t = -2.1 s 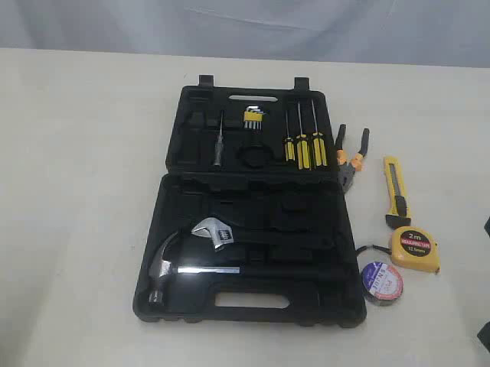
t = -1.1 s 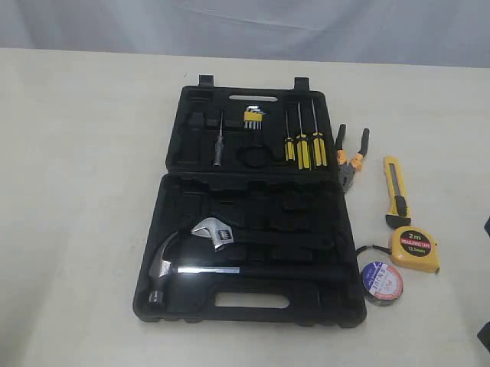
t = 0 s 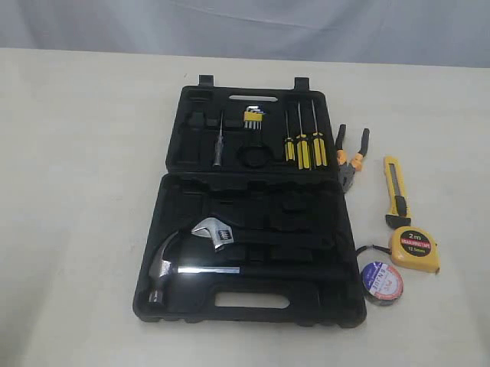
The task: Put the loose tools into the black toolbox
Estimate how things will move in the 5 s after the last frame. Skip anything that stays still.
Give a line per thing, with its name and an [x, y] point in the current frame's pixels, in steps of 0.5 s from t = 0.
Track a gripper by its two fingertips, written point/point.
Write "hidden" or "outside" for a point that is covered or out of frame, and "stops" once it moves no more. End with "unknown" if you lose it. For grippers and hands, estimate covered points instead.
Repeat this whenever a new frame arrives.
robot's right gripper: outside outside outside outside [414, 152]/[414, 152] [378, 175]/[392, 169] [376, 208]/[418, 193] [386, 203]/[430, 195] [387, 197]/[432, 192] [382, 243]/[444, 242] [383, 249]/[432, 249]

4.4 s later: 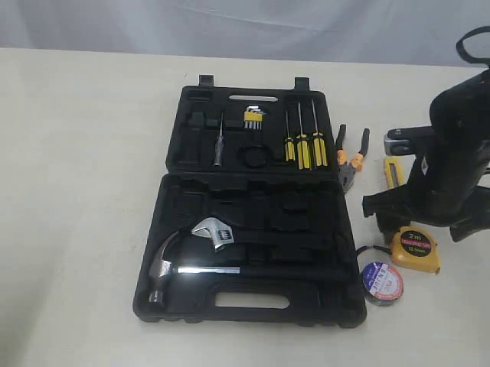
yellow tape measure: [415, 249] [412, 251] [409, 253] [400, 209] [389, 154] [359, 152] [351, 156] [336, 156] [278, 165] [191, 186] [182, 187]
robot's right gripper: [390, 238]/[454, 236] [382, 248]/[431, 248] [383, 249]/[431, 248] [389, 192]/[441, 193] [361, 136]/[412, 140] [330, 145]/[377, 144] [325, 141]/[371, 140] [325, 143]/[371, 141] [228, 147]/[275, 140] [164, 177]/[209, 170] [157, 181]/[200, 174]

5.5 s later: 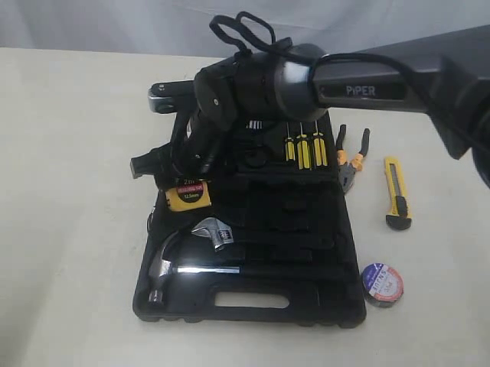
yellow tape measure: [188, 191] [187, 192] [187, 192] [188, 193] [191, 195] [190, 194] [190, 194] [190, 194] [182, 197] [178, 200] [180, 202]
black toolbox: [250, 208] [250, 208] [250, 208] [251, 208] [253, 209] [253, 209] [253, 209] [253, 209] [245, 211] [240, 213] [242, 214]
robot's right gripper: [165, 190]/[208, 181] [165, 194]/[219, 179] [173, 138]/[173, 138] [182, 170]/[182, 170] [183, 171]/[183, 171] [228, 168]/[228, 168] [210, 196]/[210, 196] [224, 185]/[224, 185] [202, 197]/[202, 197] [204, 148]/[204, 148] [175, 178]/[175, 178]

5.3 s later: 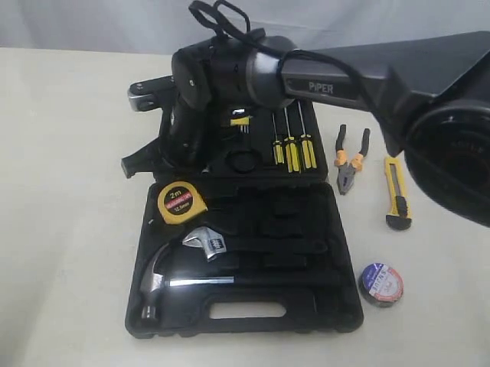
robot's right gripper: [176, 180]/[176, 180] [232, 175]/[232, 175] [209, 206]/[209, 206] [182, 203]/[182, 203] [176, 178]/[176, 178] [181, 183]/[181, 183] [244, 131]/[244, 131] [342, 145]/[342, 145] [395, 156]/[395, 156] [390, 115]/[390, 115] [333, 145]/[372, 148]

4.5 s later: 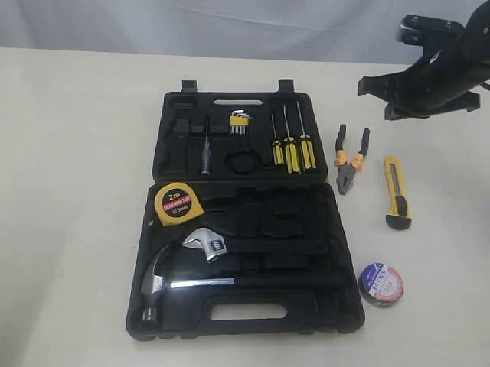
orange and black pliers: [351, 159] [351, 159] [351, 159] [350, 159] [350, 159] [350, 159] [350, 159] [351, 158] [353, 158] [364, 133] [325, 162]
robot's right gripper: [390, 115]/[390, 115] [333, 145]/[372, 148] [325, 159]/[364, 167] [325, 163]/[363, 171] [342, 158]/[382, 164] [352, 162]/[385, 166] [349, 162]/[383, 167] [341, 171]/[368, 175] [345, 170]/[366, 172] [358, 149]/[382, 152] [314, 192]/[339, 193]

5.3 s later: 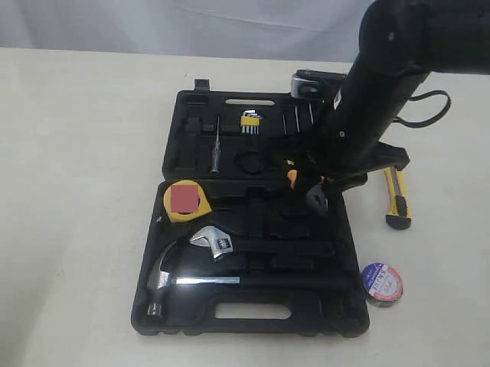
orange and black pliers: [304, 177] [324, 198] [308, 206] [304, 213] [304, 213] [302, 212] [288, 209] [287, 209] [279, 209] [275, 209] [275, 209]
robot's right gripper: [298, 192]/[324, 194] [326, 227]/[354, 229] [294, 211]/[320, 217] [299, 190]/[324, 184] [330, 188]/[351, 153] [332, 220]/[332, 180] [314, 216]/[307, 177] [314, 207]/[307, 167] [299, 203]/[293, 162] [279, 198]/[305, 164] [258, 221]/[296, 191]

